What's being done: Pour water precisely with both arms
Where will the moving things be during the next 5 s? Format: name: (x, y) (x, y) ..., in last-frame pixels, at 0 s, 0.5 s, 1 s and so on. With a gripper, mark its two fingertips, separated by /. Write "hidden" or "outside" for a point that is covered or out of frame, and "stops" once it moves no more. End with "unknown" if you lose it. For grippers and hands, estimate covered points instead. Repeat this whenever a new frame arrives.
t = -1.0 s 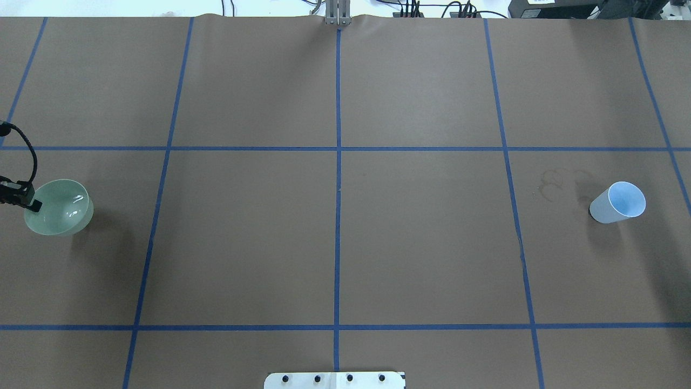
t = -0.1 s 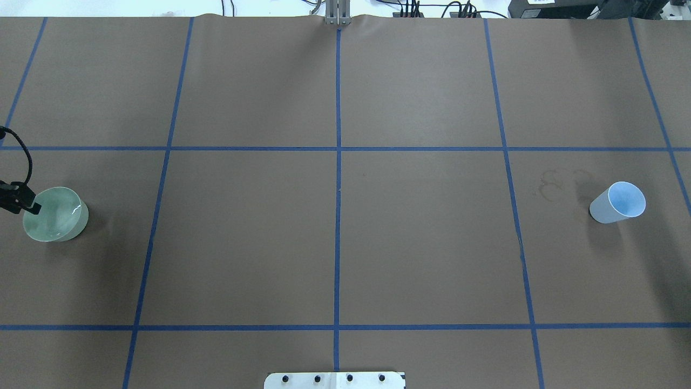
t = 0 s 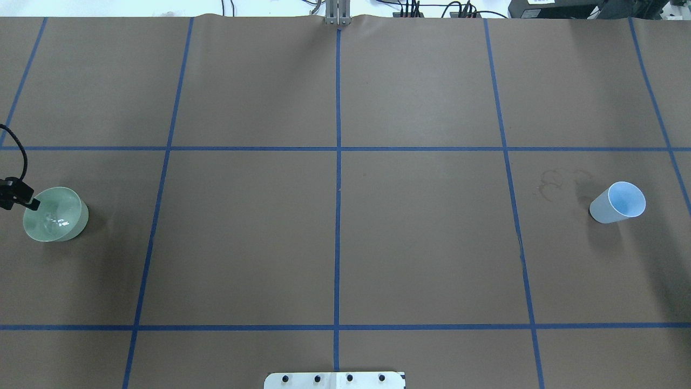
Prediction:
robot's left gripper: (12, 205)/(34, 206) outside/(15, 170) outside outside outside outside outside outside outside outside outside

